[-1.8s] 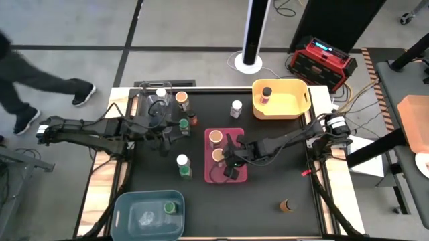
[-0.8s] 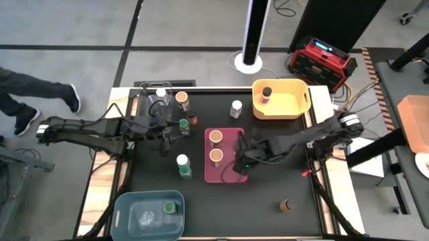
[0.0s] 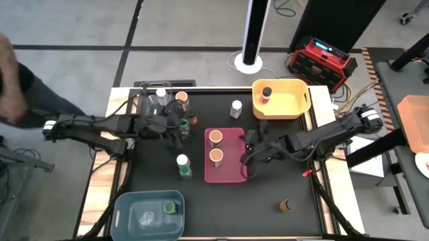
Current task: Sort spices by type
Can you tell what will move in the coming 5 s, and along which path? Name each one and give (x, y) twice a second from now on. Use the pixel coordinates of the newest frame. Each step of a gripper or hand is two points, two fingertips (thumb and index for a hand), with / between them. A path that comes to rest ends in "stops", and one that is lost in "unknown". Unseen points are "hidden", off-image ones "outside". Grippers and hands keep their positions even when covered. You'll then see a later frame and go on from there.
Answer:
green-lidded spice jar: (185, 127) (185, 127) (185, 127) (185, 127) (185, 127) (185, 127) (185, 127) (185, 127) (183, 132) (175, 154) (167, 177)
left gripper: (186, 138)/(184, 123) (185, 137)/(185, 122) (185, 137)/(186, 121) (184, 136)/(187, 121) (184, 136)/(188, 121) (184, 136)/(188, 122) (185, 135)/(188, 123) (185, 133)/(188, 124) (183, 137)/(186, 128) (174, 160)/(179, 151) (166, 183)/(172, 173)
right gripper: (242, 155)/(239, 137) (244, 149)/(241, 132) (246, 144)/(243, 127) (247, 141)/(245, 124) (247, 141)/(245, 124) (247, 141)/(245, 124) (247, 141)/(245, 124) (247, 141)/(245, 124) (247, 142)/(245, 124) (247, 143)/(244, 126) (247, 145)/(244, 128)
hand on the right: (3, 116)/(11, 123) outside outside outside outside (50, 135)/(47, 145) (106, 68)/(103, 78) (151, 25)/(147, 35) outside outside outside

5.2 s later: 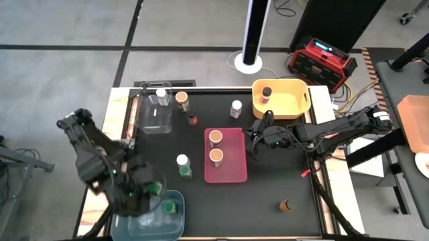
green-lidded spice jar: (158, 190) (146, 208) (140, 218) (140, 215) (139, 212) (139, 212) (139, 212) (139, 211) stops
left gripper: (156, 196)/(164, 187) (143, 212)/(151, 204) (136, 221)/(144, 214) (136, 219)/(144, 211) (135, 216)/(143, 208) (135, 216)/(143, 208) (135, 216)/(143, 208) (136, 216)/(144, 207) stops
right gripper: (246, 146)/(243, 129) (245, 149)/(241, 133) (245, 151)/(241, 135) (244, 152)/(240, 135) (242, 153)/(238, 137) stops

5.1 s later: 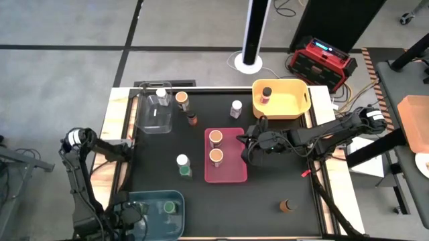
left gripper: (137, 214)/(145, 204) (137, 214)/(145, 204) (137, 212)/(145, 203) (137, 214)/(147, 201) (138, 216)/(150, 200) (143, 217)/(155, 201) (145, 217)/(156, 201) (143, 217)/(155, 200) (143, 217)/(154, 200) (144, 215)/(156, 199) (158, 209)/(168, 193)

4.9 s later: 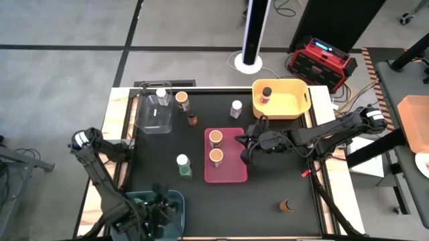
left gripper: (156, 211)/(166, 195) (167, 199)/(177, 184) (171, 170)/(176, 155) (165, 144)/(163, 129) (162, 125)/(151, 112) (162, 123)/(145, 110) stops
right gripper: (241, 154)/(235, 137) (240, 152)/(234, 135) (238, 136)/(236, 120) (226, 127)/(227, 110) (204, 126)/(205, 110) (192, 125)/(192, 110) (190, 125)/(191, 109) (188, 125)/(190, 109) (187, 125)/(190, 110) (188, 125)/(191, 112) (189, 124)/(192, 113)
hand on the left: outside outside (71, 7)/(63, 10) (8, 67)/(1, 71) outside outside outside outside outside outside outside
hand on the right: outside outside (84, 7)/(88, 23) (7, 72)/(15, 88) outside outside outside outside outside outside outside

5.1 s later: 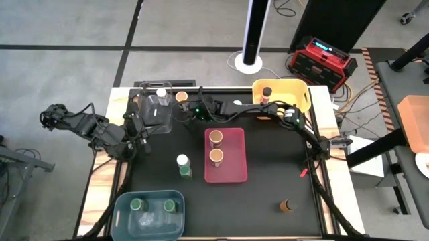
right gripper: (189, 123)/(192, 114) (191, 118)/(193, 109) (192, 113)/(195, 104) (235, 105)/(237, 96) (276, 102)/(278, 93) (279, 100)/(282, 91) (282, 98)/(285, 89) stops

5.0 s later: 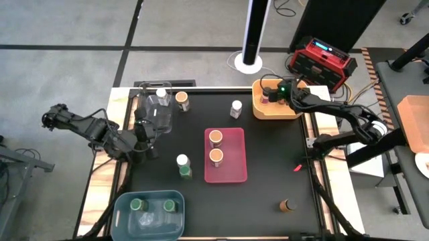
left gripper: (166, 129)/(153, 115) (166, 129)/(153, 115) (167, 129)/(153, 115) (168, 134)/(157, 121) (172, 145)/(164, 131) (176, 158)/(173, 143) (180, 171)/(182, 156) (180, 178)/(185, 164) stops
right gripper: (282, 100)/(286, 92) (282, 100)/(286, 92) (281, 103)/(287, 89) (276, 105)/(281, 90) (270, 125)/(271, 109) (262, 155)/(259, 139) (255, 185)/(246, 169) (255, 190)/(247, 176) (255, 190)/(247, 178) (256, 198)/(248, 185) (255, 199)/(247, 186)

